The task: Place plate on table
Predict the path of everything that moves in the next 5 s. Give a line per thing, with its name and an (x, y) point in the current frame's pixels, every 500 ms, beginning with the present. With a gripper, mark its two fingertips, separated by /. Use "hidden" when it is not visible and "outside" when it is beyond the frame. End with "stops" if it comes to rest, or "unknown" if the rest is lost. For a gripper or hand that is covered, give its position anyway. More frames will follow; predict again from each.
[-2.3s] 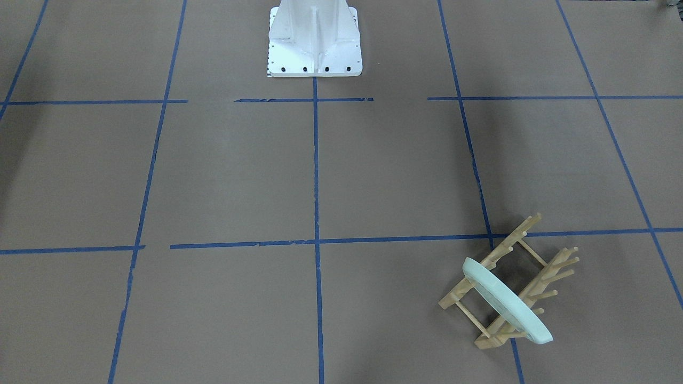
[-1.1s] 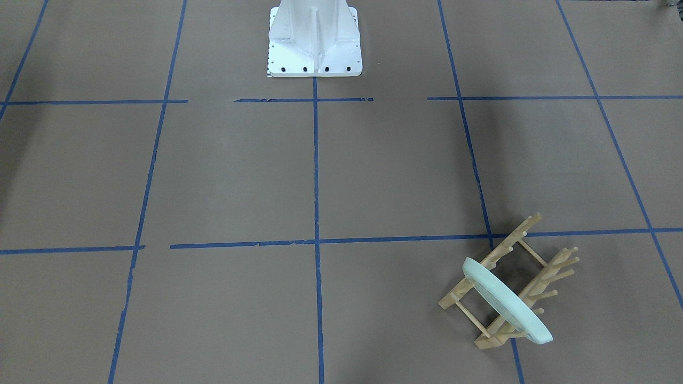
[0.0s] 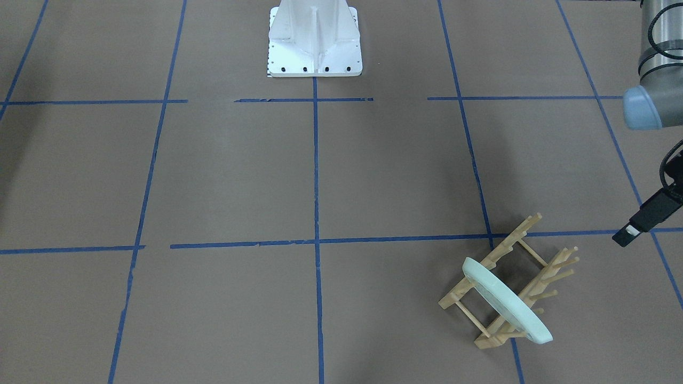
pale green plate: (507, 301) (507, 301) (507, 301) (507, 301) (507, 300) (508, 286) (509, 263) (491, 235) (443, 197) (410, 166) (399, 153)
robot's left gripper: (635, 230)/(620, 240) (606, 267)/(612, 282) (550, 285)/(555, 303) (522, 293)/(525, 311) (515, 304)/(516, 311) (519, 300)/(519, 301) (548, 271)/(548, 271) (481, 230)/(481, 230) (408, 203)/(407, 203) (385, 178)/(384, 178) (368, 168)/(367, 168)

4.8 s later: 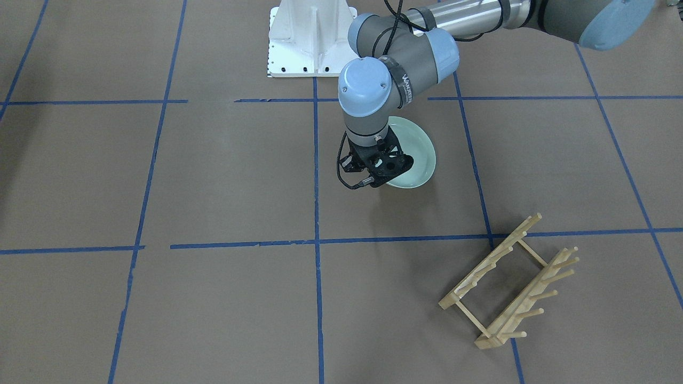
robot's left gripper: (372, 170)/(371, 170) (368, 168)/(367, 168) (371, 169)/(370, 170) (390, 170)/(370, 181) (487, 182)/(444, 196) outside/(641, 174) outside outside outside outside outside

